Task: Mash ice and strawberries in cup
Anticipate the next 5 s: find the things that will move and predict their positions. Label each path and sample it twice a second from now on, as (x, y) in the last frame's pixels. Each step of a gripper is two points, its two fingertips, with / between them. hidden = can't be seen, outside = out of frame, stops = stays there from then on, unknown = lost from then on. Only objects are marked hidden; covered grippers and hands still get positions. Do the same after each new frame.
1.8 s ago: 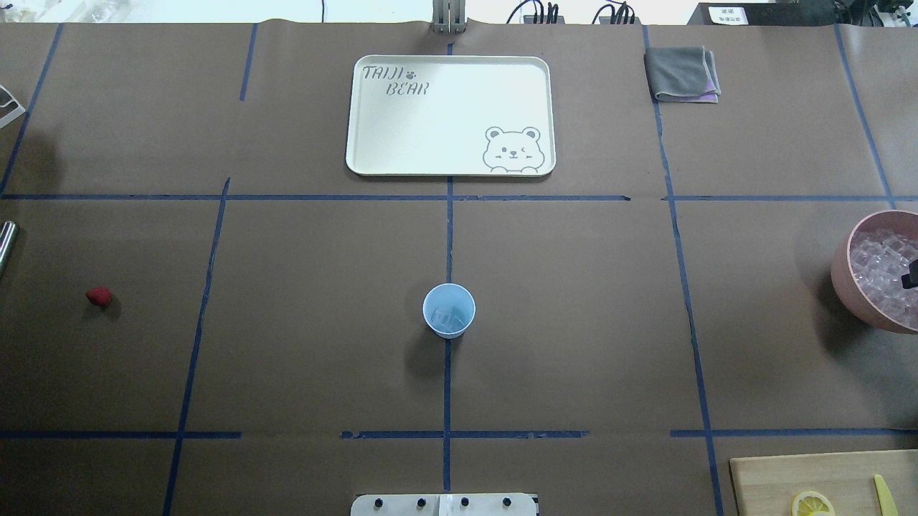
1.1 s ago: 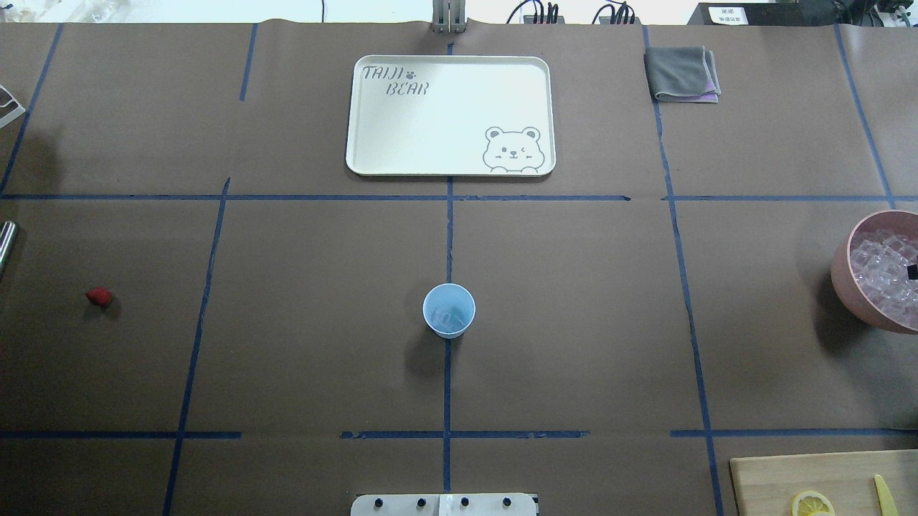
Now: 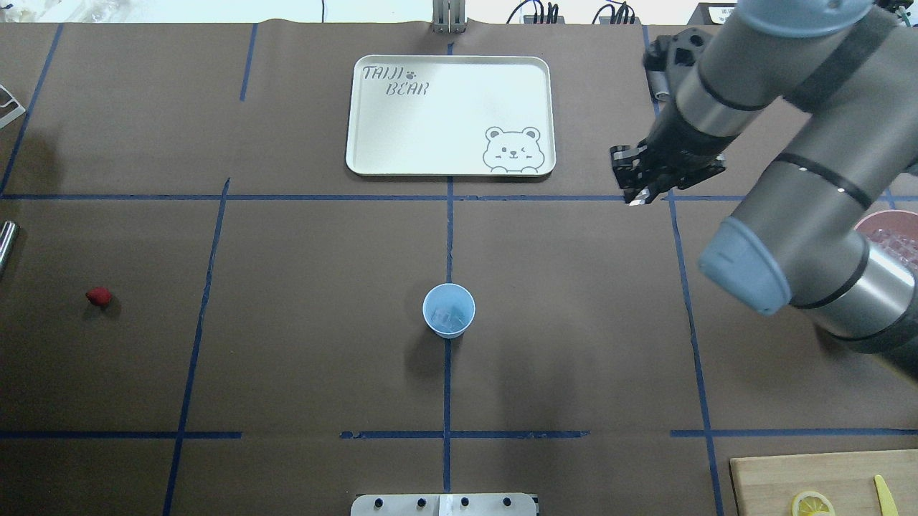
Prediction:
clear ice cube: (635, 201) (540, 247) (472, 281) (464, 291) (455, 301) (449, 311) stops
robot's left gripper: outside outside outside outside outside outside outside outside outside outside/(7, 233) (11, 251)/(67, 250)
robot's right gripper: (630, 198)/(645, 198) (505, 249)/(520, 248) (457, 281)/(471, 280) (445, 297)/(459, 297) (442, 307)/(456, 307) (431, 307)/(466, 306) (420, 304)/(480, 302) (439, 260)/(503, 263) (528, 192)/(594, 198) (648, 132)/(714, 133) (769, 113)/(835, 108)

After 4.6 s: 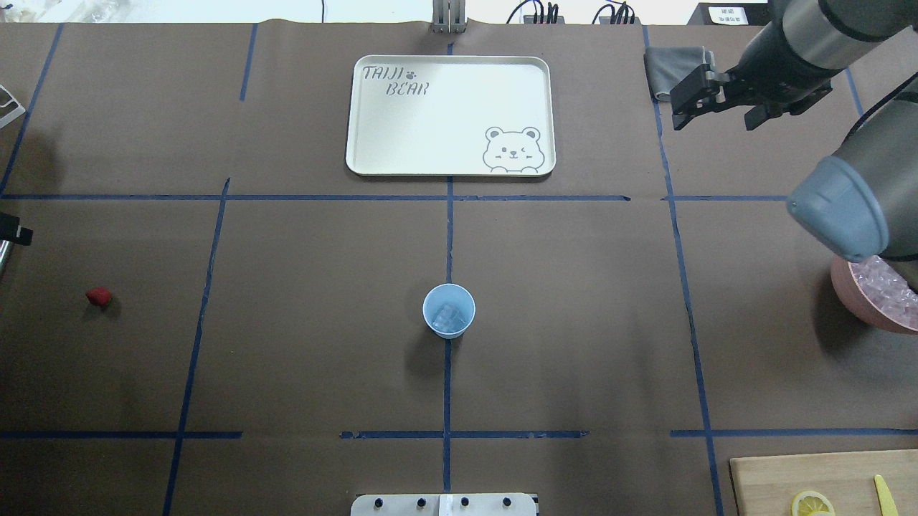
robot's left gripper: outside/(24, 238) (30, 259)/(84, 258) (66, 286)/(119, 283) (76, 294)/(128, 290) (78, 295)/(125, 292) (79, 297)/(122, 294) (83, 298)/(120, 295) (92, 298)/(111, 296) (92, 297)/(109, 295) (109, 279)/(128, 277) (220, 263)/(240, 259)
robot's right gripper: (678, 124)/(744, 124) (800, 115)/(865, 108) (866, 125)/outside (870, 127)/outside (870, 126)/outside (869, 125)/outside (869, 125)/outside (869, 124)/outside (869, 125)/outside (875, 132)/outside outside

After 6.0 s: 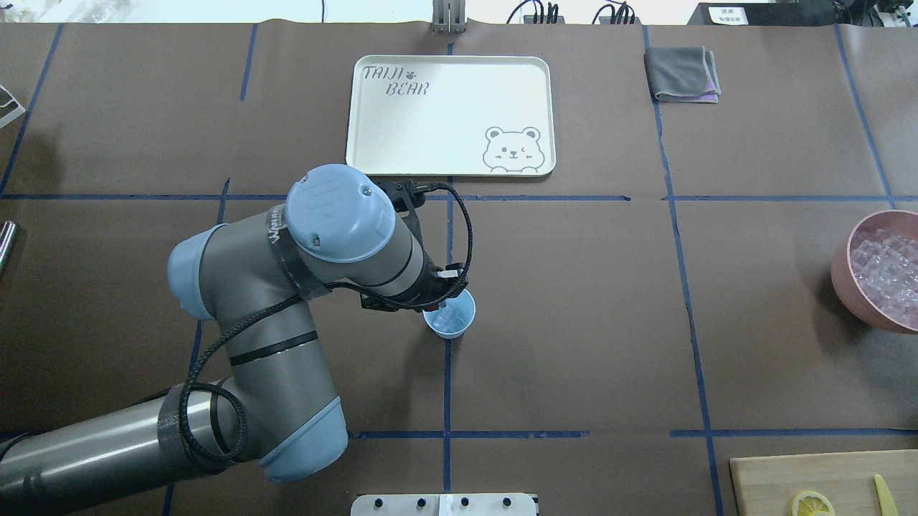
robot's left gripper: (419, 304)/(438, 300) (437, 308)/(456, 304) (431, 311)/(461, 305) (413, 312)/(471, 300) (356, 282)/(414, 277) (244, 234)/(302, 237) (93, 203)/(154, 215) outside/(53, 207) outside/(21, 217) outside/(11, 227) outside/(7, 239)

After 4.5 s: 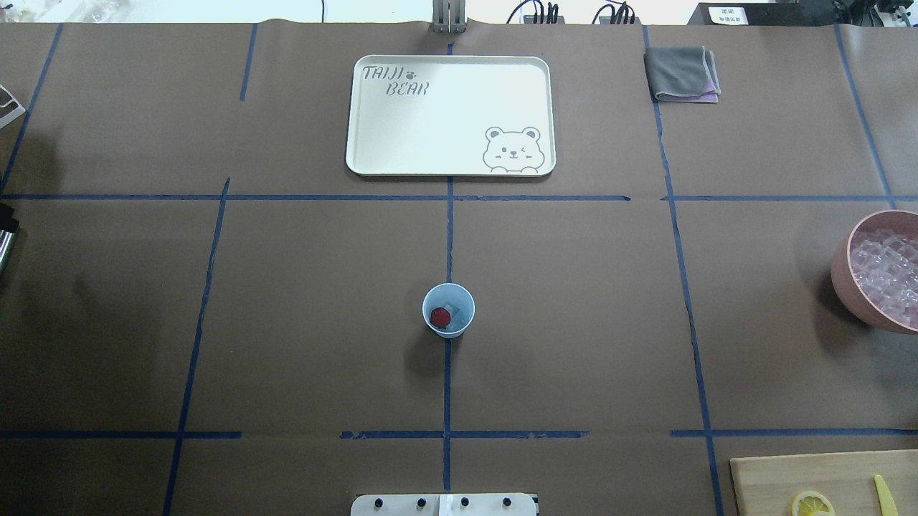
steel muddler with black tip: (3, 251) (3, 251) (3, 251) (3, 251) (3, 251) (3, 251) (3, 251) (4, 254) (6, 264) (12, 259) (55, 183)
robot's left gripper: outside/(11, 227) outside/(7, 238) outside/(8, 240) outside/(9, 239) outside/(11, 238) outside/(19, 244) outside/(24, 249) outside/(20, 251) outside/(14, 249) (20, 229)/(35, 230) (67, 143)/(81, 147)

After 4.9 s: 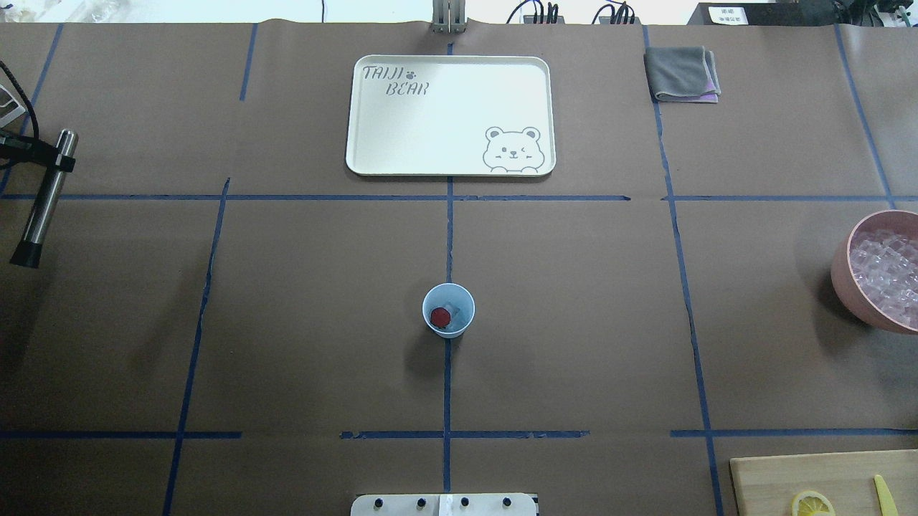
steel muddler with black tip: (46, 199) (96, 110) (180, 100) (270, 120) (352, 170) (407, 228) (439, 247) (454, 255) (454, 256) stops
robot's left gripper: (57, 161)/(71, 164) (104, 63)/(119, 68) (164, 30)/(179, 35) (271, 84)/(284, 91) (353, 131)/(369, 142) (408, 200)/(425, 214) (448, 220)/(466, 233) (451, 221)/(468, 235) (448, 220)/(465, 234) stops

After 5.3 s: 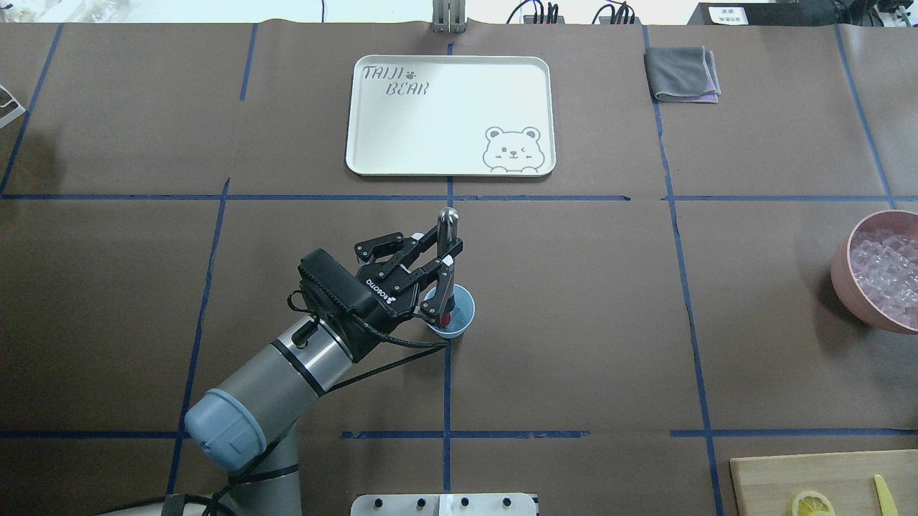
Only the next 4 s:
steel muddler with black tip: (448, 264) (448, 269) (448, 269) (449, 257) (423, 222) (356, 202) (265, 206) (175, 209) (123, 211)
robot's left gripper: (445, 228)/(460, 241) (445, 236)/(460, 247) (444, 237)/(460, 248) (445, 224)/(462, 236) (429, 184)/(447, 196) (340, 143)/(356, 152) (243, 115)/(257, 119) (161, 139)/(175, 138) (99, 189)/(113, 184)

